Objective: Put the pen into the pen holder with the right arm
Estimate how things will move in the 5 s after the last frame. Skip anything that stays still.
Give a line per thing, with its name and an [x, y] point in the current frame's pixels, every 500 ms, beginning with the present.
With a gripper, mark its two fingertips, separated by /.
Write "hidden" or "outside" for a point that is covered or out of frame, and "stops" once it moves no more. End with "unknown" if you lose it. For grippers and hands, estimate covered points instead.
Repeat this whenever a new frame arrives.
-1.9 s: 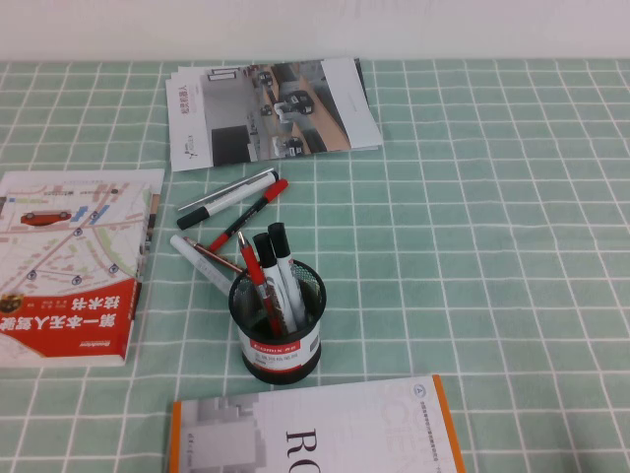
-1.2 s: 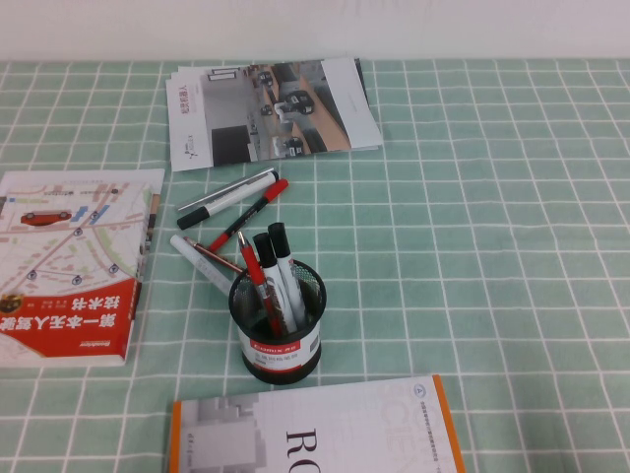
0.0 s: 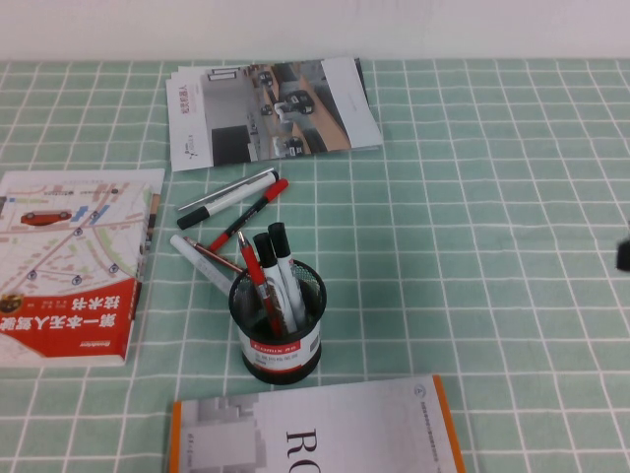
red and black pen: [248, 216] [248, 216] [248, 216] [248, 216] [248, 216] [248, 216] [248, 216] [258, 218] [275, 222] [302, 190] [338, 134]
robot's right gripper: [626, 259]/[626, 259] [433, 170]/[433, 170] [279, 160]/[279, 160] [243, 188]/[264, 184] [242, 186]/[268, 183] [247, 209]/[272, 206] [244, 200]/[270, 196] [250, 209]/[273, 205] [271, 221]/[280, 218] [300, 217]/[305, 216] [319, 102]/[325, 100]

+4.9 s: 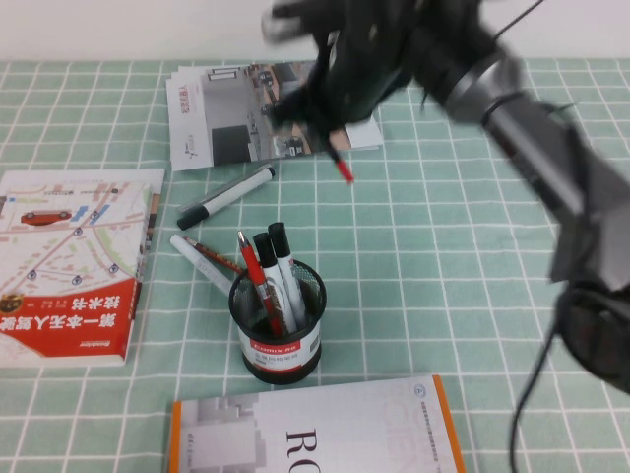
red and black pen: [323, 137] [397, 121] [373, 130] [342, 152] [284, 222] [242, 260] [249, 270] [262, 295] [260, 301] stops
robot's right gripper: [314, 128]/[320, 126] [386, 110]/[393, 108] [412, 137]/[420, 135] [337, 142]/[344, 136] [284, 226]/[289, 220] [238, 257]/[243, 251] [245, 270]/[250, 265] [241, 284]/[266, 259] [314, 251]/[316, 249] [510, 318]/[510, 318] [584, 383]/[584, 383]

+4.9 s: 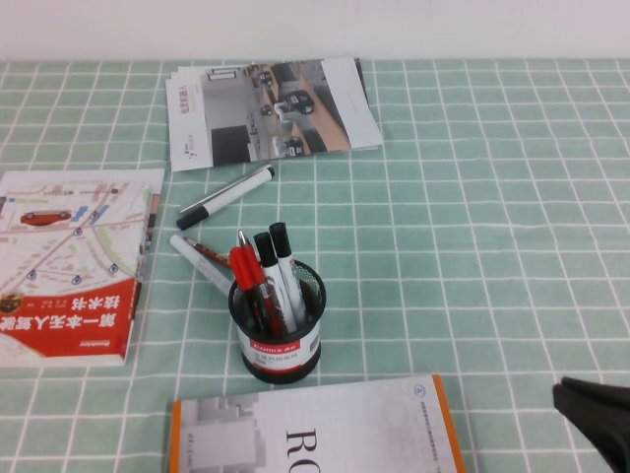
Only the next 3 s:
robot's right gripper: [559, 387]/[559, 387] outside outside outside outside stops

